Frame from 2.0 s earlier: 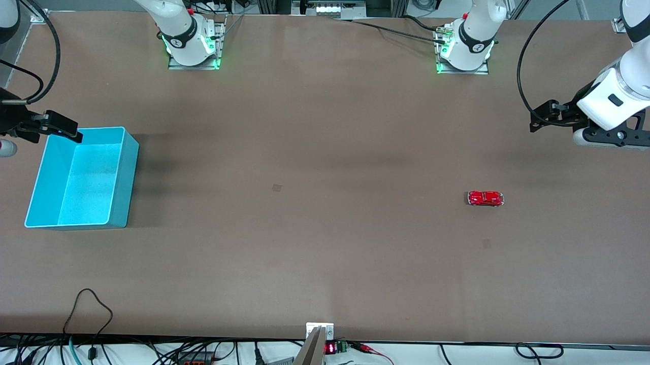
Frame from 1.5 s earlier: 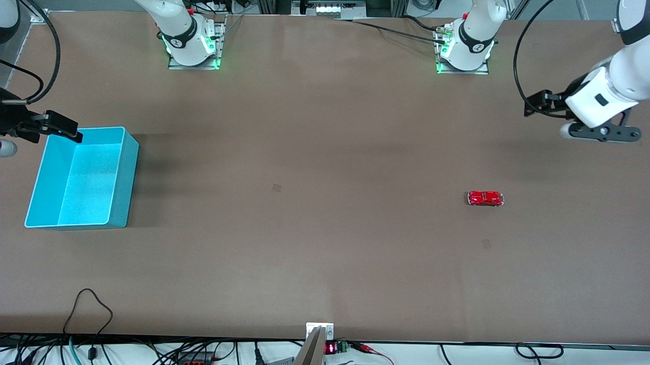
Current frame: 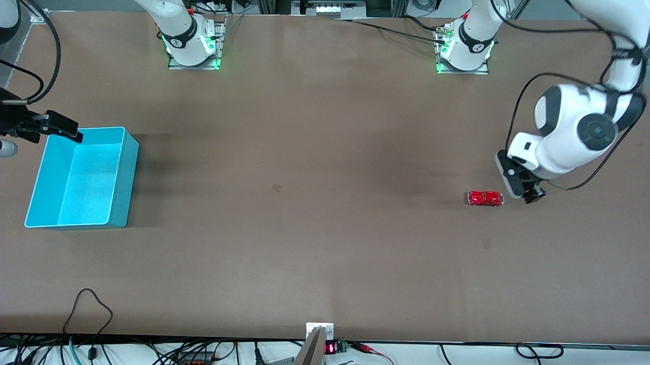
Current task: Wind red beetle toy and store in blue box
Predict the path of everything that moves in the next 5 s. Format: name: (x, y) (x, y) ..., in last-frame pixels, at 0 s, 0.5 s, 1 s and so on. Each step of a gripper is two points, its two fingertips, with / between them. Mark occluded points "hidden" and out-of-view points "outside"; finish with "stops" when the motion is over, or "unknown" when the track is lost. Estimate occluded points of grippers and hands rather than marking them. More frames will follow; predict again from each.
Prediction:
red beetle toy car: (484, 199) (484, 199) (485, 199) (500, 199) (516, 199) (529, 199) (525, 199) (476, 194) (382, 184) (288, 174) (199, 164)
robot's left gripper: (504, 169)/(516, 196) (490, 181)/(497, 207) (485, 188)/(488, 204) (485, 191)/(487, 203) (506, 191)/(507, 203) (530, 192)/(532, 204) (530, 192)/(533, 206) (533, 192)/(538, 217) (541, 178)/(547, 206) (552, 161)/(562, 190) (558, 148)/(573, 178)

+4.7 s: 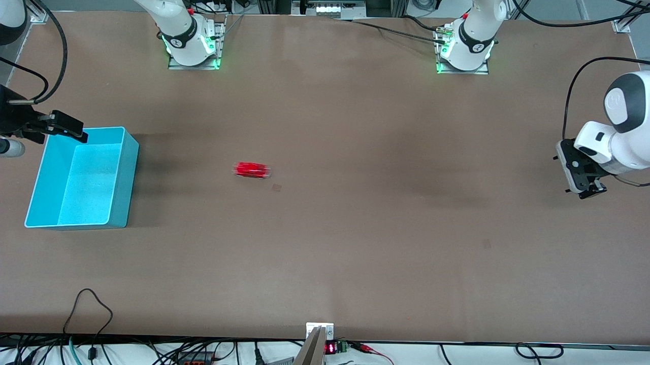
red beetle toy car: (252, 170) (165, 160) (154, 159) stops
robot's left gripper: (557, 159)/(568, 189) (560, 141)/(576, 170) (551, 127)/(576, 153) (523, 118)/(556, 135) (537, 148)/(576, 154) (525, 128)/(563, 131) (515, 127)/(553, 132) stops
robot's right gripper: (45, 140)/(84, 139) (45, 140)/(84, 139) (52, 141)/(89, 140) (80, 135)/(113, 134) (116, 133)/(147, 127) (137, 150)/(159, 130) (148, 164)/(161, 140) (147, 169)/(158, 145) (149, 169)/(160, 146) (151, 169)/(162, 146) (155, 165)/(160, 153)

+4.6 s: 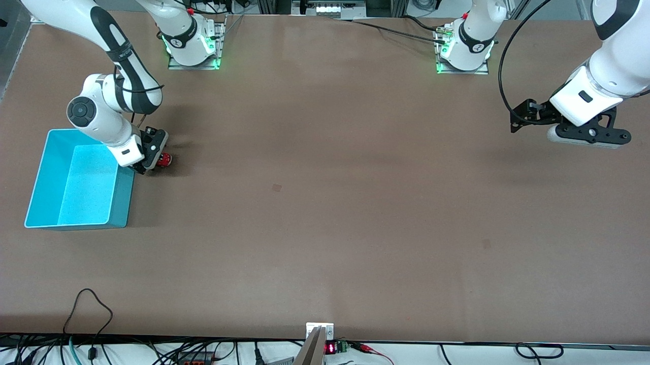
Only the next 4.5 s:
red beetle toy car: (154, 159) (154, 165) (154, 170) (145, 172) (103, 162) (92, 161) stops
robot's right gripper: (151, 168)/(162, 147) (155, 165)/(160, 154) (150, 172)/(159, 162) (139, 178)/(152, 171) (89, 166)/(104, 165) (86, 165)/(100, 166) (83, 163)/(96, 164) (80, 164)/(102, 166) (54, 166)/(86, 165) (33, 138)/(74, 138)

